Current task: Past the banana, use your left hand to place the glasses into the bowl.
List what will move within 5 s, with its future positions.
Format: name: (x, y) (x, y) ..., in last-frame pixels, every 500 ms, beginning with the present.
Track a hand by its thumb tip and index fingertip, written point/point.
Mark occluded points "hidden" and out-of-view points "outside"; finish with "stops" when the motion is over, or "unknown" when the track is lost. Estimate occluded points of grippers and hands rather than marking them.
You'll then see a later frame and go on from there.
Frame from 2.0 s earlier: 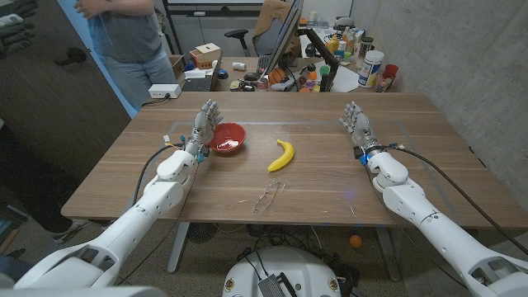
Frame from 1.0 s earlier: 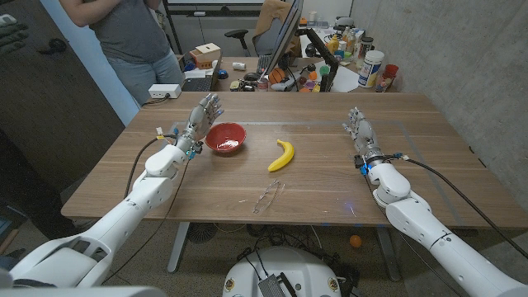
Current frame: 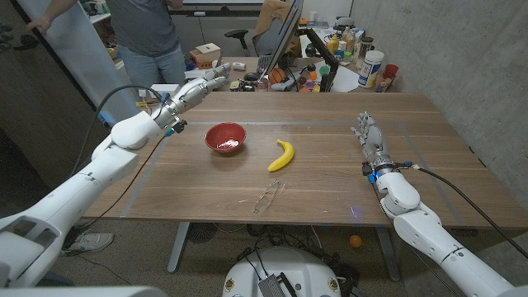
left robot hand: (226, 79)/(230, 65) (235, 78)/(243, 59) (254, 86)/(267, 60) (269, 103)/(292, 73) (275, 127)/(310, 94) (269, 145)/(314, 113) (256, 155)/(308, 131) (249, 158)/(303, 143) (249, 156)/(301, 148) (253, 162)/(304, 158) (253, 170)/(302, 169)
right robot hand: (351, 129)/(361, 114) (352, 128)/(362, 114) (354, 127)/(364, 114) (358, 128)/(368, 114) (361, 130)/(371, 116) (361, 129)/(371, 116) (357, 128)/(367, 116) (357, 129)/(366, 116) (358, 130)/(367, 117) stops

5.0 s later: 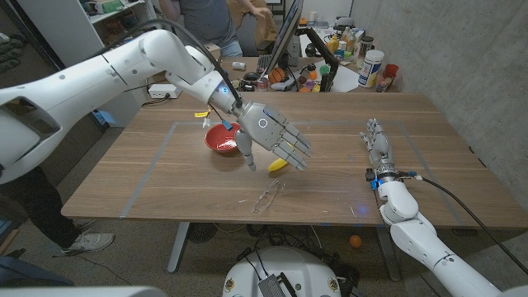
left robot hand: (253, 170)/(302, 169) (250, 176)/(298, 178) (247, 183)/(294, 186) (244, 189)/(290, 194) (241, 191)/(285, 197) (241, 193)/(282, 201) (242, 194)/(281, 203) (242, 197)/(280, 206) (241, 198)/(279, 208) (246, 199)/(278, 210) (253, 200)/(276, 212)
right robot hand: (361, 134)/(370, 120) (362, 136)/(371, 123) (364, 137)/(373, 126) (364, 140)/(374, 128) (365, 142)/(374, 131) (366, 145)/(375, 134) (366, 147)/(375, 136) (366, 148)/(376, 137) (367, 148)/(376, 138) (368, 147)/(377, 137) (369, 145)/(379, 135)

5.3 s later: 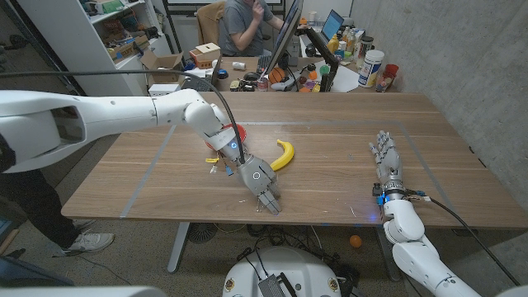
clear safety glasses: (267, 197) (268, 197) (270, 194) (273, 188) (275, 178) (276, 169) (274, 162) (270, 155) (263, 148) (257, 142) (250, 135)
left robot hand: (257, 200)/(276, 214) (263, 200)/(272, 212) (265, 196)/(273, 207) (268, 191)/(276, 201) (270, 180)/(280, 187) (271, 171)/(283, 174) (271, 165)/(284, 165) (267, 157)/(281, 156) (261, 150)/(275, 149) (255, 144)/(268, 142) (248, 137)/(261, 136)
right robot hand: (370, 144)/(380, 134) (371, 142)/(380, 132) (371, 141)/(380, 132) (371, 140)/(380, 131) (371, 140)/(380, 130) (371, 139)/(380, 130) (370, 137)/(378, 128) (369, 136)/(377, 126) (367, 136)/(374, 125) (364, 135)/(371, 123) (361, 135)/(368, 122)

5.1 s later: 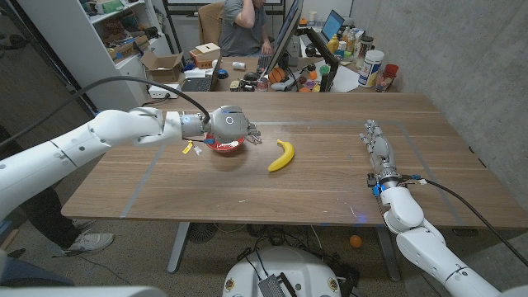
clear safety glasses: (248, 134) (243, 130) (238, 126) (233, 124) (228, 122) (224, 121) (219, 120) (218, 124) (220, 131) (221, 133) (222, 135)
left robot hand: (247, 136)/(260, 134) (242, 132)/(254, 130) (237, 129)/(248, 125) (232, 126)/(243, 122) (228, 125)/(238, 122) (223, 124)/(233, 121) (218, 123)/(227, 120) (218, 126)/(227, 123) (218, 132)/(228, 129) (219, 135)/(229, 131) (220, 137)/(230, 132)

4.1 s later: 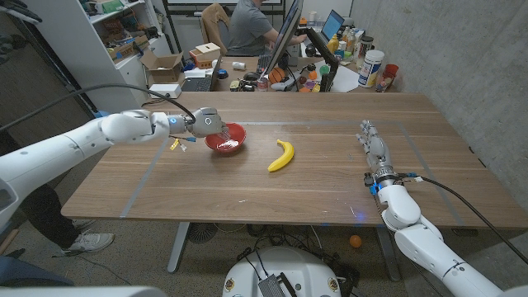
left robot hand: (219, 134)/(228, 130) (219, 135)/(229, 131) (220, 137)/(230, 132) (221, 138)/(232, 132) (222, 137)/(234, 129) (223, 136)/(235, 124) (224, 135)/(235, 120) (227, 130)/(234, 112) (228, 121)/(233, 105) (229, 115)/(232, 97) (230, 108)/(231, 89)

